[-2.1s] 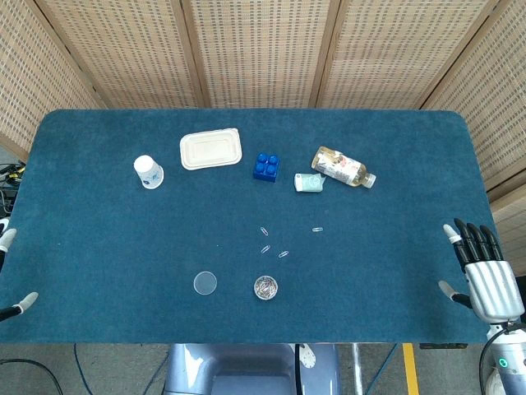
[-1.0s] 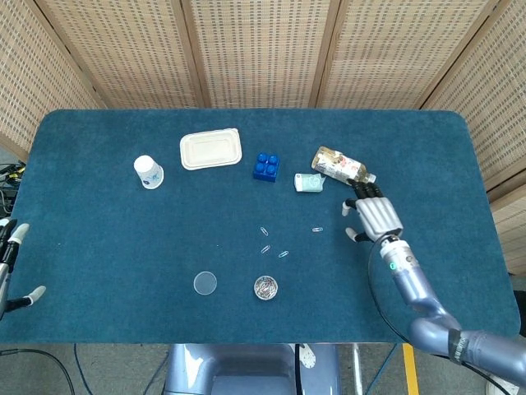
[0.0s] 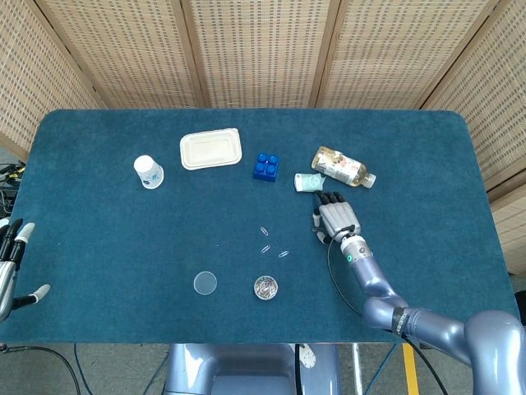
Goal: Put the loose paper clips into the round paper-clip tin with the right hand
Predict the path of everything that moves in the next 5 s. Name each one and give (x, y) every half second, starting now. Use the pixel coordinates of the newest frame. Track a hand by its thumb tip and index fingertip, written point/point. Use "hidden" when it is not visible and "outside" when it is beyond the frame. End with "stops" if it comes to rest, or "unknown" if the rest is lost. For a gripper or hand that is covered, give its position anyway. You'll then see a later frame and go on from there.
silver paper clip: (317, 230) (317, 230) (317, 230) (317, 230) (316, 230) (308, 238) (290, 258) (271, 280) (264, 286) stops
right robot hand: (318, 233)/(317, 225) (320, 232)/(319, 225) (321, 232)/(320, 227) (321, 232)/(320, 228) (320, 232)/(319, 228) (311, 239)/(310, 235) (295, 259)/(292, 254) (275, 281)/(272, 277) (268, 286)/(263, 282) (266, 289)/(262, 285) (265, 284)/(260, 278)

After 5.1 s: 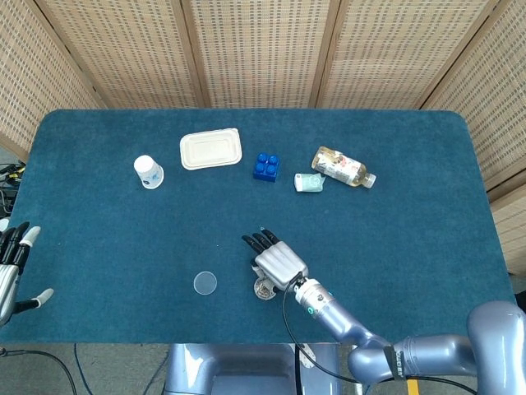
silver paper clip: hidden hidden (284, 254) (284, 254) (284, 254) (284, 254) (283, 256) (283, 256) (279, 264) (272, 281) hidden
right robot hand: (265, 282)/(260, 276) (280, 257)/(277, 251) (284, 254)/(281, 247) (286, 256)/(281, 248) (289, 258)/(284, 250) (287, 259)/(282, 252) (286, 259)/(283, 255) (285, 259)/(283, 255) (282, 266)/(279, 261) (274, 282)/(271, 278) (267, 291)/(263, 287)

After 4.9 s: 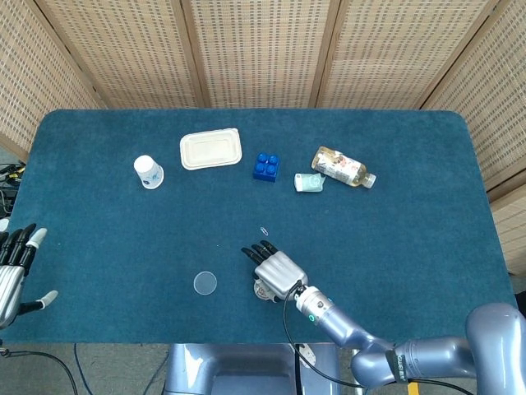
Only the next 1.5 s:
right robot hand: (267, 290)/(263, 286) (266, 292)/(263, 288) (267, 291)/(256, 283) (278, 281)/(269, 271)

